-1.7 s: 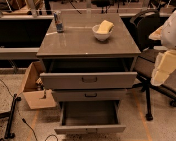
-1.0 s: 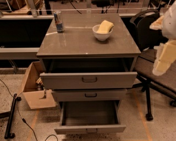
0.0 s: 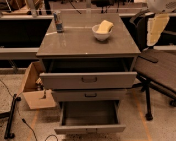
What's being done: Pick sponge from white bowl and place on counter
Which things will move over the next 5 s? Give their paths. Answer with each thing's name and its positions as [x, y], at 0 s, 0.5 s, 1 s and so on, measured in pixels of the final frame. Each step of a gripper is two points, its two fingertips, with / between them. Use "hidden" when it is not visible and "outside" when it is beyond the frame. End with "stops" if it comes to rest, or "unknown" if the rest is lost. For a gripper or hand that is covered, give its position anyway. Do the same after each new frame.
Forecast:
robot gripper: [134, 1]/[150, 45] [134, 0]/[150, 45] [134, 0]/[148, 42] [133, 0]/[144, 38] [126, 0]/[136, 36] [120, 0]/[131, 34] [118, 0]/[129, 34] [115, 0]/[127, 32] [112, 0]/[123, 31] [110, 1]/[120, 30] [107, 3]/[116, 29]

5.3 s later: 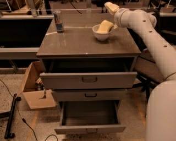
robot gripper: [106, 4]/[114, 29] [105, 13]/[109, 24] [106, 17]/[108, 22] [107, 17]/[110, 24] [108, 11]/[116, 31] [107, 6]/[120, 34] [104, 8]/[120, 33] [102, 11]/[118, 32] [102, 14]/[113, 29] [103, 18]/[109, 26] [106, 20]/[109, 24]

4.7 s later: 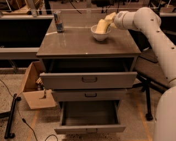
yellow sponge: [102, 27] [103, 27] [105, 25] [120, 19] [129, 23] [133, 30] [130, 33] [131, 44] [131, 66] [126, 66] [119, 55]
robot gripper: [105, 20]/[108, 25] [106, 20]/[109, 24] [109, 18]/[111, 21] [125, 10]/[127, 14] [135, 14]/[138, 18] [140, 21]/[142, 25] [138, 23]/[140, 29] [139, 35]/[141, 41] [140, 57]/[142, 63] [135, 58]/[137, 65] [128, 48]/[130, 54]

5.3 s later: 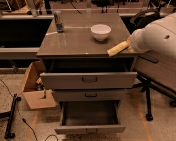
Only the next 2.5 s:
yellow sponge: [118, 49] [114, 45] [112, 43] [115, 46] [120, 75] [123, 102]
robot gripper: [126, 42]/[128, 48] [122, 39]/[124, 46] [120, 37]/[121, 44] [122, 28]/[126, 50] [133, 17]/[142, 50] [142, 10]/[153, 48]

